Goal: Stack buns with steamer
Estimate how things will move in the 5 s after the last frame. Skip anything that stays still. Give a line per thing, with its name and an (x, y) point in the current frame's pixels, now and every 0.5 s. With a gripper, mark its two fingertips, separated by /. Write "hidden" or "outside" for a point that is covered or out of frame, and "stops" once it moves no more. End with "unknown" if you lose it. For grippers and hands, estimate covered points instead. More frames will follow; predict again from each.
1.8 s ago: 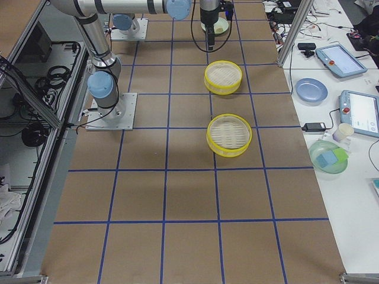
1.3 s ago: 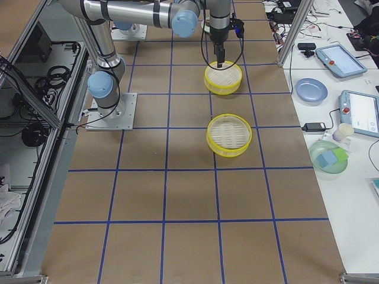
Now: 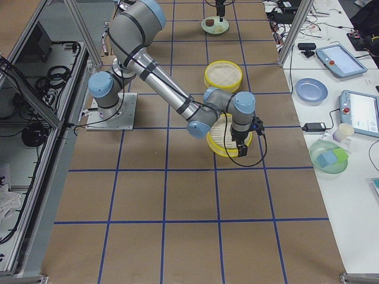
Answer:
yellow steamer tray: (229, 135) (228, 135) (227, 135) (226, 133) (226, 125) (226, 117) (226, 109) (226, 102) (226, 95) (226, 83) (226, 72)
white bun: (219, 28) (219, 28) (219, 28) (220, 29) (227, 35) (228, 45) (223, 59) hidden hidden hidden hidden
robot's left gripper: (218, 17)/(221, 23) (218, 25)/(221, 30) (218, 28)/(220, 31) (222, 27)/(222, 28) (229, 30)/(230, 30) (229, 46)/(230, 46) (224, 60)/(224, 60) (220, 64)/(222, 64) (218, 60)/(225, 61) (219, 57)/(227, 57) (226, 32)/(232, 33)
robot's right gripper: (234, 142)/(240, 157) (229, 148)/(234, 163) (229, 151)/(231, 158) (232, 151)/(232, 152) (232, 143)/(233, 145) (232, 134)/(232, 136) (231, 125)/(232, 127) (231, 118)/(232, 120) (230, 110)/(230, 112) (229, 104)/(229, 105) (228, 89)/(228, 90)

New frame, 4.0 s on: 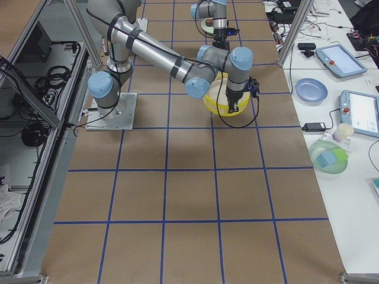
yellow steamer tray: (226, 96) (226, 84) (226, 73) (226, 64) (226, 65) (226, 66) (224, 67) stops
robot's left gripper: (218, 60)/(225, 61) (218, 58)/(227, 58) (225, 34)/(232, 35) (223, 10)/(227, 14) (214, 12)/(216, 17) (211, 20)/(214, 25) (210, 23)/(212, 27) (213, 24)/(213, 25) (219, 18)/(219, 18) (224, 17)/(225, 17) (229, 26)/(230, 26)
robot's right gripper: (230, 111)/(231, 113) (229, 105)/(229, 106) (228, 91)/(228, 92) (228, 78)/(228, 79) (229, 79)/(229, 80) (228, 80)/(228, 81) (226, 81)/(226, 83) (225, 82)/(225, 83) (224, 83)/(224, 84) (225, 70)/(226, 78) (220, 40)/(220, 51)

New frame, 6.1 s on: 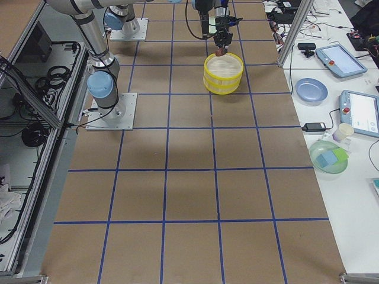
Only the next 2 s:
robot's left gripper: (222, 54)/(226, 53) (219, 52)/(229, 51) (222, 44)/(232, 43) (221, 22)/(228, 24) outside/(218, 2)

